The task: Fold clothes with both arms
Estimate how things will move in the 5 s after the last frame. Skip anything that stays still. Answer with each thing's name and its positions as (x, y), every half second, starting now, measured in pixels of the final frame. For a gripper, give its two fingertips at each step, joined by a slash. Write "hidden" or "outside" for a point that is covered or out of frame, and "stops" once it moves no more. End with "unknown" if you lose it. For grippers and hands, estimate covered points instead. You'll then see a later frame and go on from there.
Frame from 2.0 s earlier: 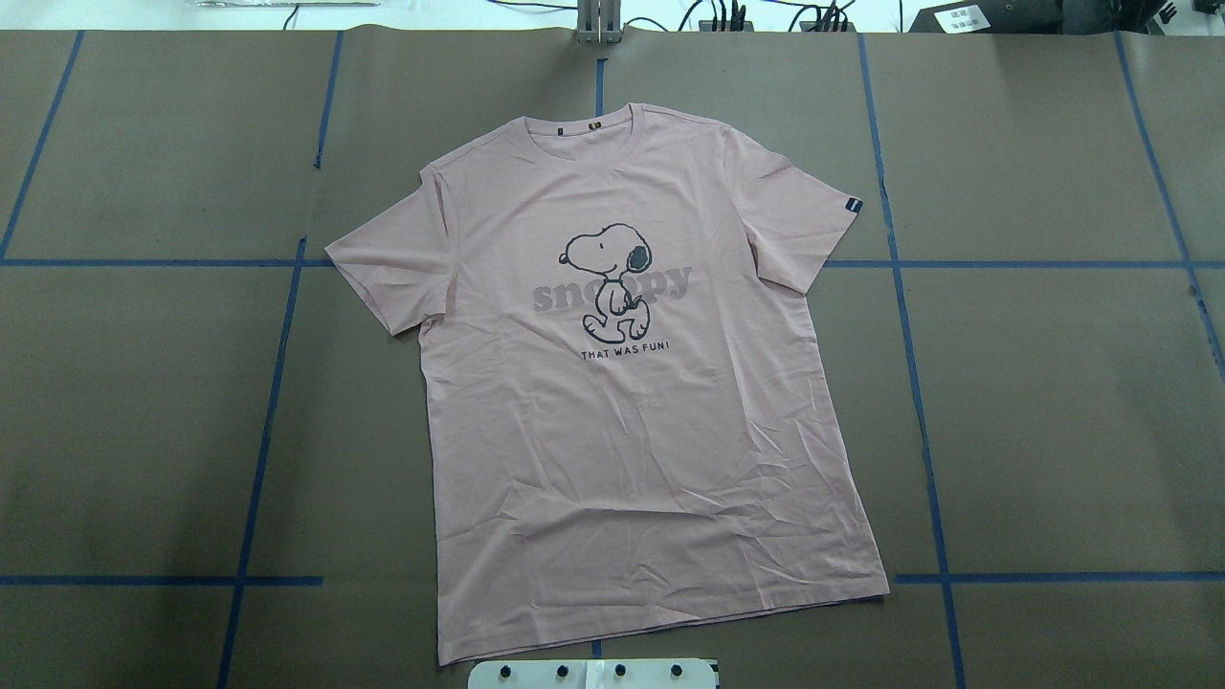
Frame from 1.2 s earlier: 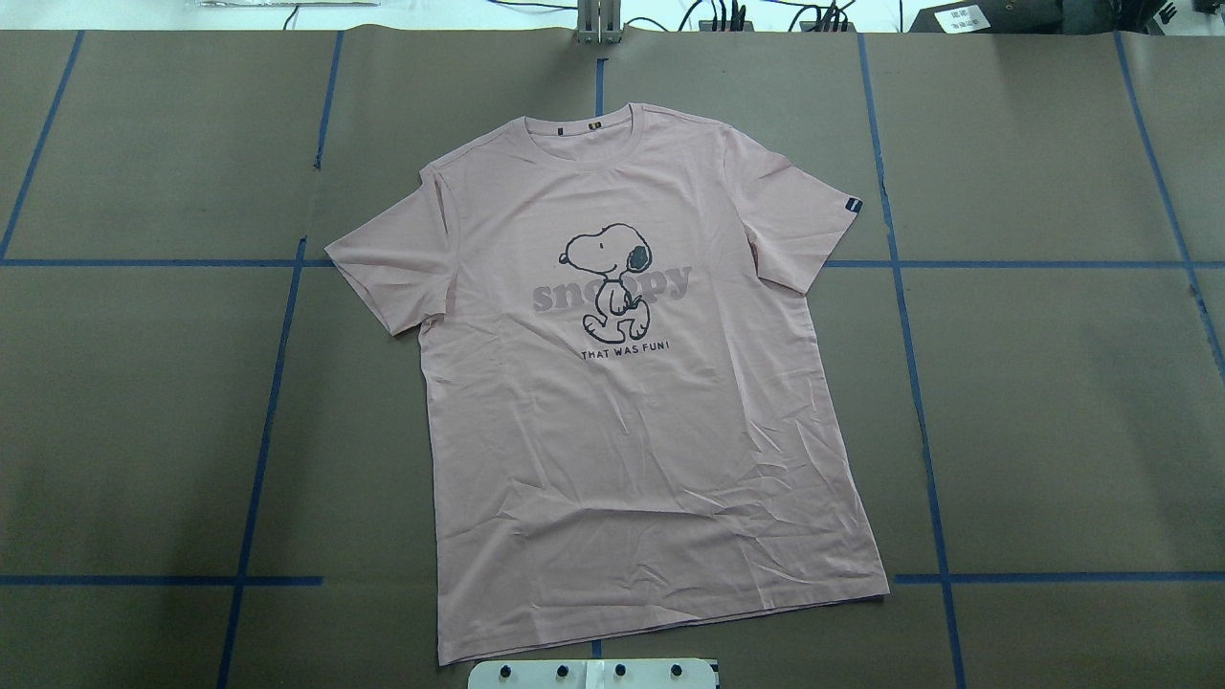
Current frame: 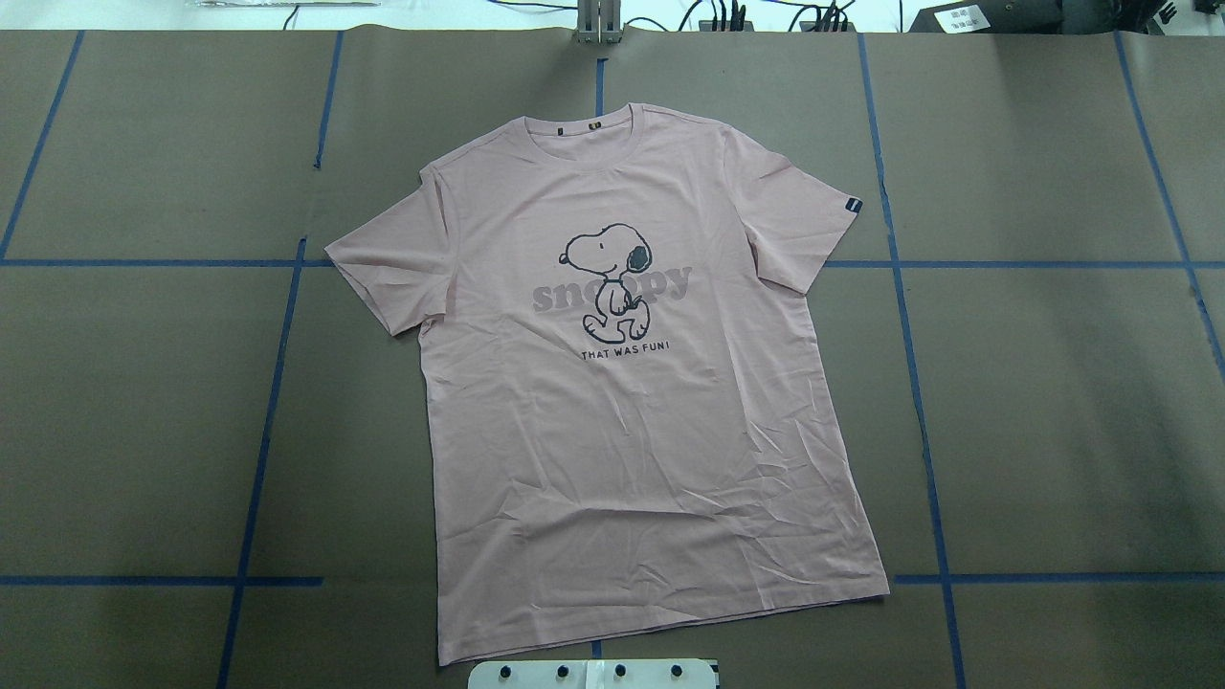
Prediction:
robot's left gripper: outside outside outside/(13, 134) outside/(16, 135) outside/(16, 135) outside/(16, 137) outside/(16, 137) outside/(16, 138) outside/(16, 138) outside/(16, 138) (29, 106)/(94, 136)
robot's right gripper: outside (1027, 114)/(1094, 108) (865, 146)/(925, 148) (833, 185)/(881, 186) (832, 195)/(873, 196) (829, 203)/(865, 204) (841, 205)/(847, 206) (828, 190)/(830, 190) (724, 179)/(726, 179) (666, 189)/(698, 191) (669, 153)/(739, 154)

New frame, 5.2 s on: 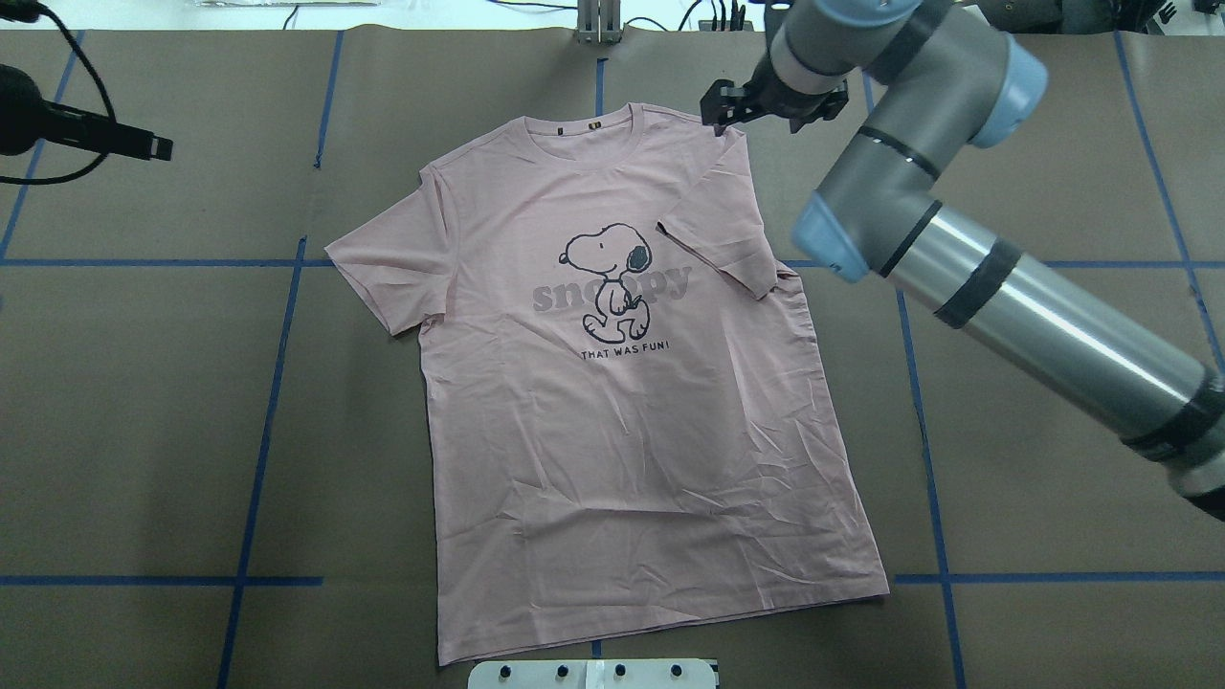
robot's left gripper: (107, 134)/(174, 152) (262, 199)/(318, 197) (309, 237)/(356, 233) (317, 242)/(356, 239) (343, 238)/(344, 238) (356, 233)/(357, 233) (423, 222)/(423, 222) (484, 215)/(484, 215) (494, 212)/(510, 210) (476, 234)/(545, 229) (467, 357)/(546, 353)
robot's right gripper: (722, 129)/(791, 126) (911, 99)/(974, 84) (949, 100)/(1010, 84) (952, 102)/(1013, 86) (954, 105)/(1015, 88) (955, 105)/(1015, 89) (954, 105)/(1015, 89) (953, 105)/(1014, 89) (946, 106)/(1008, 91) (867, 150)/(933, 146) (831, 321)/(903, 323)

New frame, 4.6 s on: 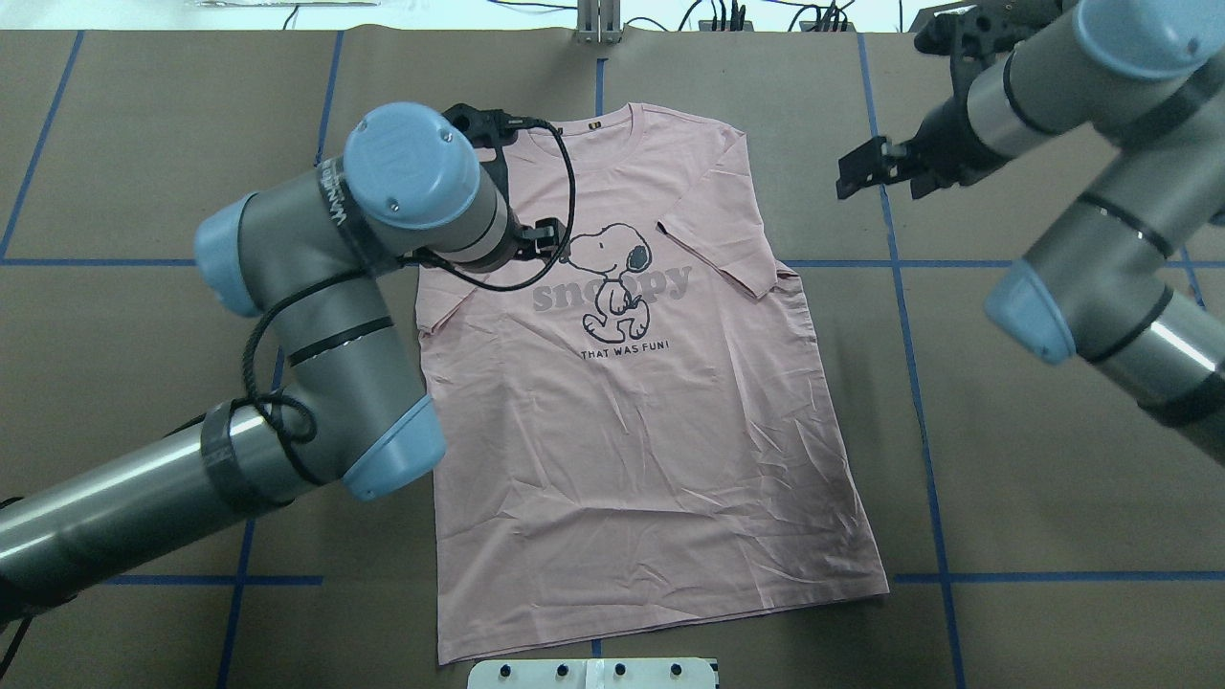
robot's left gripper: (471, 260)/(546, 255) (468, 402)/(548, 397) (452, 538)/(531, 527) (435, 629)/(481, 616) (425, 651)/(464, 639) (435, 657)/(459, 649) (436, 658)/(460, 651) (438, 658)/(457, 652) (447, 656)/(447, 655) (449, 655)/(450, 655) (457, 655)/(457, 655)
robot's right gripper: (842, 191)/(910, 190) (837, 376)/(911, 379) (850, 504)/(917, 509) (866, 522)/(932, 526) (867, 519)/(933, 523) (867, 519)/(933, 523) (867, 519)/(934, 523) (867, 519)/(934, 523) (867, 519)/(934, 523) (867, 519)/(933, 523) (868, 519)/(923, 523)

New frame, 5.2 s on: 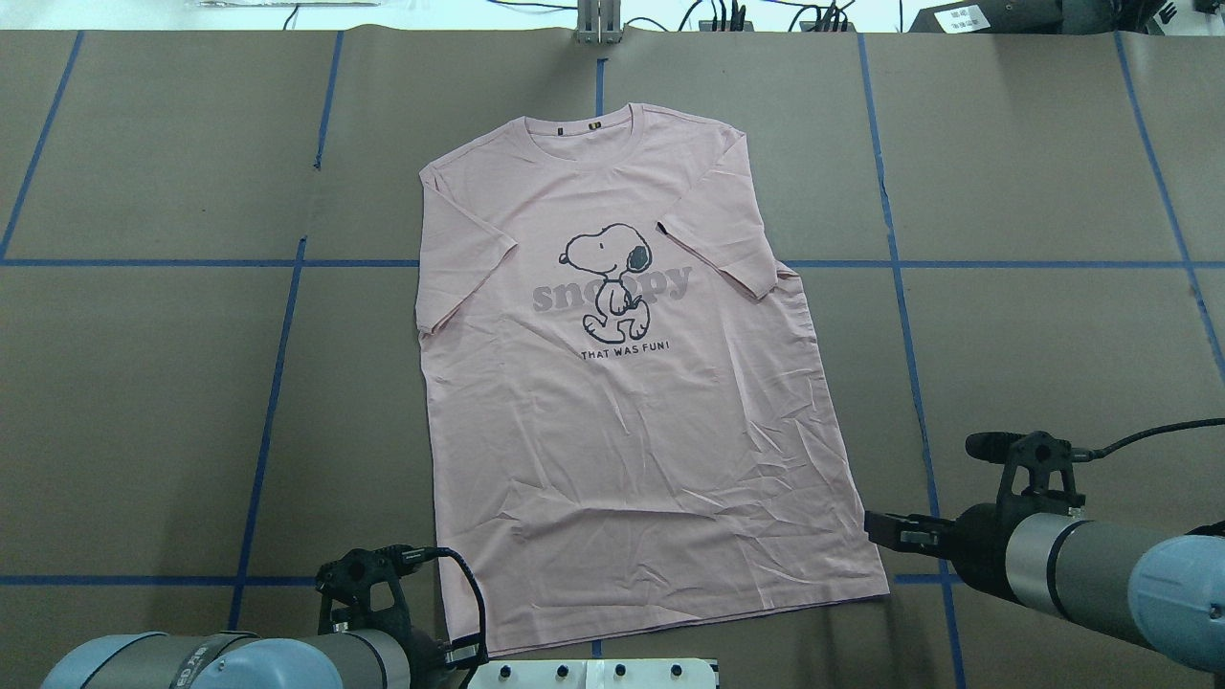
pink Snoopy T-shirt: (628, 390) (628, 390) (628, 390) (628, 390) (628, 390) (628, 390) (628, 390) (628, 392) (628, 401) (624, 356) (622, 310)
robot's left gripper: (457, 652)/(457, 651) (456, 642)/(457, 642) (455, 640)/(455, 639) (455, 637)/(455, 637) (455, 635)/(456, 634) (455, 632)/(455, 632) (455, 624)/(455, 624) (421, 591)/(421, 591) (373, 537)/(374, 537) (400, 400)/(401, 400) (413, 272)/(413, 272)
robot's right gripper: (866, 520)/(917, 525) (866, 535)/(912, 538) (866, 563)/(903, 565) (863, 579)/(898, 582) (865, 582)/(890, 583) (870, 581)/(882, 582) (873, 578)/(874, 578) (888, 570)/(889, 571) (918, 548)/(919, 549) (853, 431)/(854, 431) (823, 296)/(825, 297)

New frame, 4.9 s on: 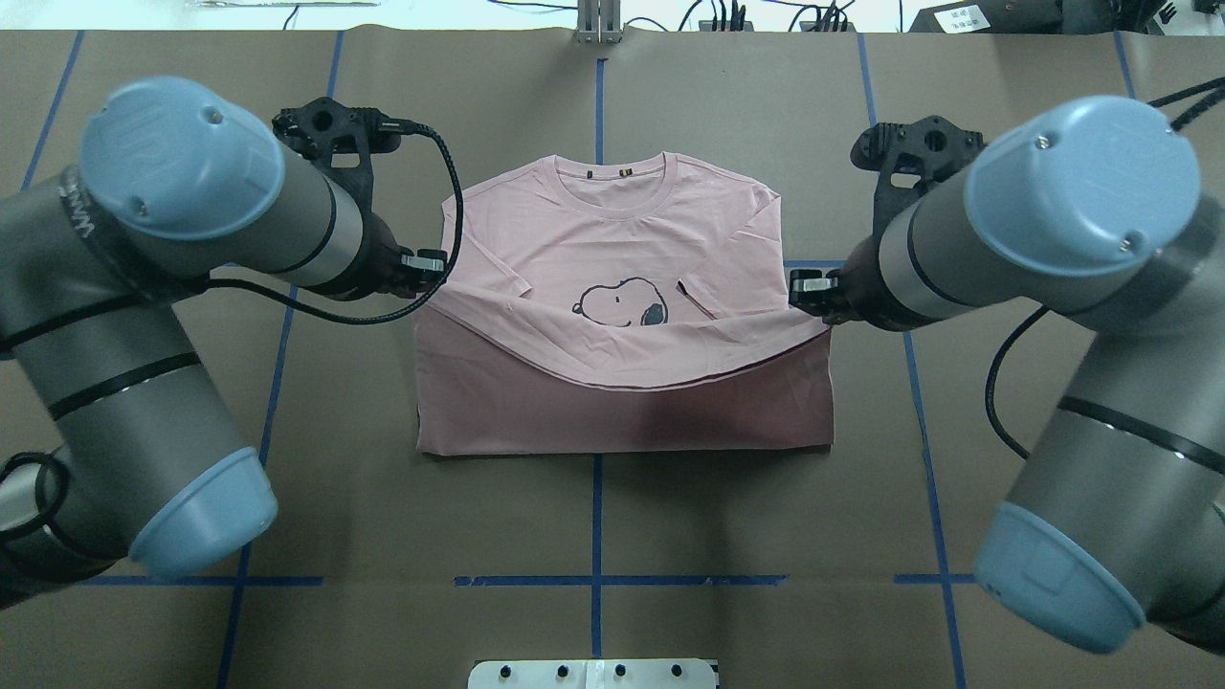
pink Snoopy T-shirt: (622, 312) (620, 300) (619, 291) (618, 286) (618, 285) (618, 285) (618, 285) (618, 285) (617, 287) (578, 289) (530, 291)
robot's left gripper: (410, 287)/(411, 287) (416, 206)/(417, 206) (403, 154)/(416, 156) (364, 139)/(430, 151) (362, 223)/(430, 232) (403, 331)/(454, 330) (416, 361)/(463, 360) (422, 381)/(463, 381) (444, 396)/(448, 396) (387, 405)/(389, 405) (313, 283)/(314, 284)
robot's right gripper: (828, 315)/(829, 315) (802, 219)/(804, 219) (799, 155)/(808, 155) (780, 144)/(832, 143) (775, 146)/(843, 145) (776, 147)/(845, 145) (776, 146)/(845, 145) (778, 146)/(847, 145) (780, 147)/(849, 146) (779, 149)/(848, 147) (762, 159)/(831, 158)

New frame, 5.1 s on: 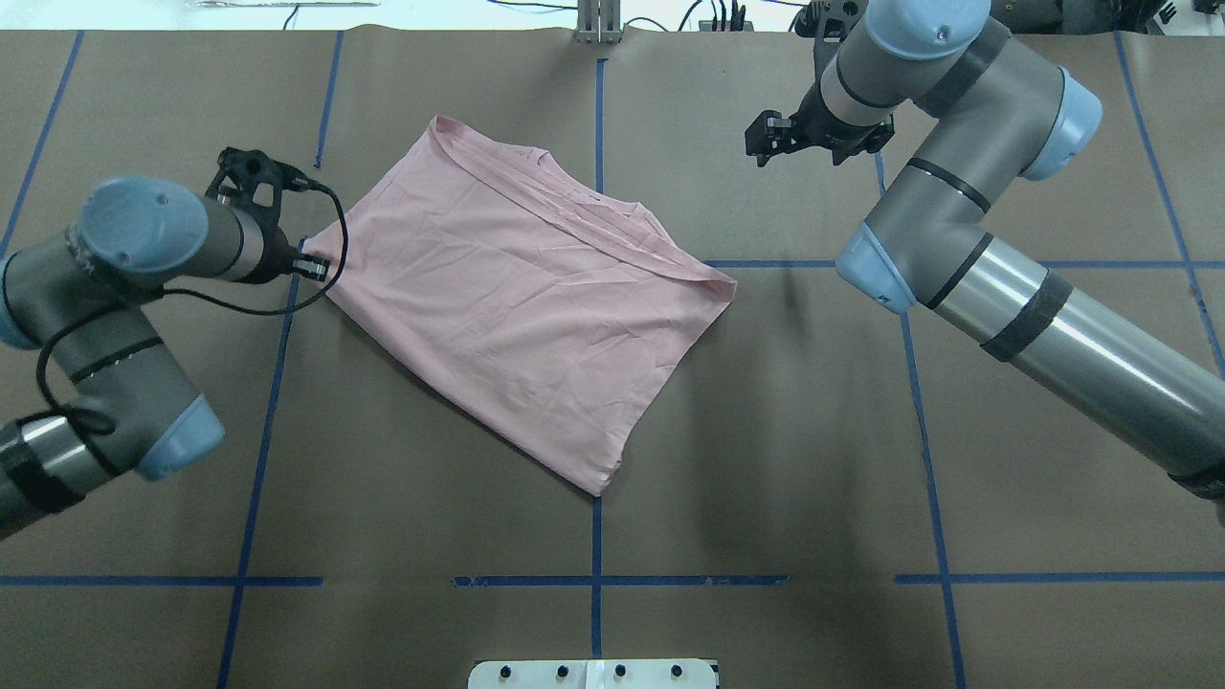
pink Snoopy T-shirt: (524, 291) (478, 258) (465, 239) (465, 239) (465, 239) (465, 239) (465, 239) (464, 239) (463, 239) (480, 265) (513, 313)
robot's left gripper: (309, 264)/(310, 265) (320, 129)/(321, 129) (311, 86)/(330, 94) (273, 75)/(332, 97) (280, 108)/(343, 125) (289, 120)/(352, 135) (289, 121)/(352, 136) (289, 121)/(352, 136) (287, 123)/(350, 138) (289, 123)/(351, 138) (297, 130)/(359, 146)
robot's right gripper: (761, 160)/(830, 159) (753, 166)/(822, 165) (714, 186)/(783, 190) (622, 233)/(690, 249) (578, 287)/(635, 310) (556, 317)/(608, 338) (562, 332)/(610, 350) (568, 334)/(607, 350) (584, 337)/(585, 337) (583, 335)/(584, 335) (632, 395)/(633, 396)

